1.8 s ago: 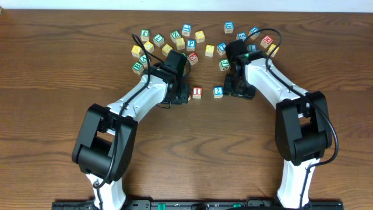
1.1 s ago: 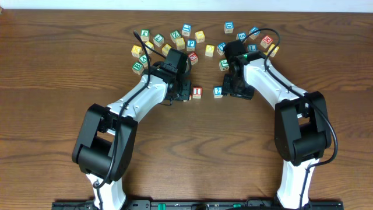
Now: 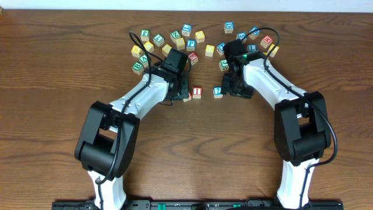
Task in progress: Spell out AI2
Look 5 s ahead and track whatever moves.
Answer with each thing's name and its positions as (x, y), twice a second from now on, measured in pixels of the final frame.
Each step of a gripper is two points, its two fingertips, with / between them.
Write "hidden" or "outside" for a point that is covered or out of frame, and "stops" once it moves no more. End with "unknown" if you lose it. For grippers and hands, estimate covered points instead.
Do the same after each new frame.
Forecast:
red letter A block: (186, 96) (192, 94) stops
blue number 2 block: (218, 92) (216, 92) (211, 92) (210, 92) (210, 92) (210, 92) (210, 92) (210, 94) (210, 94) (210, 94) hidden
robot's left gripper: (181, 92)/(182, 92) (190, 89)/(191, 89) (193, 90)/(194, 90) (187, 86)/(188, 86) (169, 72)/(170, 72) (139, 76)/(140, 76) (131, 76)/(132, 76) stops
robot's right gripper: (227, 92)/(241, 95) (222, 92)/(238, 94) (217, 91)/(232, 93) (217, 90)/(232, 91) (212, 74)/(219, 74) (199, 79)/(205, 79) (201, 83)/(205, 84) (200, 86)/(205, 86) (200, 82)/(207, 82) (215, 90)/(220, 90) (221, 102)/(221, 102)

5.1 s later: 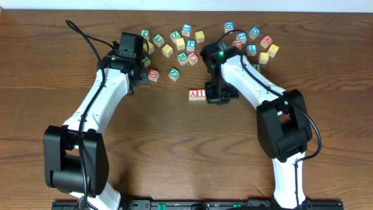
robot's left gripper: (131, 76)/(132, 76) (131, 76)/(132, 76) (131, 76)/(132, 76) (127, 74)/(128, 73) (94, 69)/(124, 61) (93, 75)/(124, 67) stops
robot's right gripper: (219, 104)/(219, 104) (215, 103)/(215, 103) (213, 101)/(213, 101) (211, 95)/(212, 95) (243, 63)/(256, 64) (261, 52)/(293, 56) (264, 57)/(297, 61) (264, 59)/(297, 63) (277, 60)/(312, 63) (273, 107)/(306, 107) (267, 118)/(298, 117)

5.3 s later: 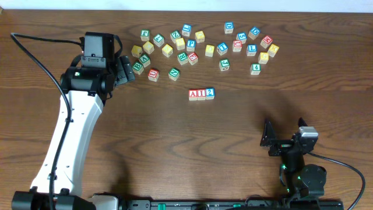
robot's left gripper: (93, 75)/(124, 67) (93, 75)/(124, 67) (92, 75)/(124, 67) (87, 72)/(120, 64) (74, 97)/(107, 88) (83, 120)/(115, 113) (85, 122)/(117, 117) stops

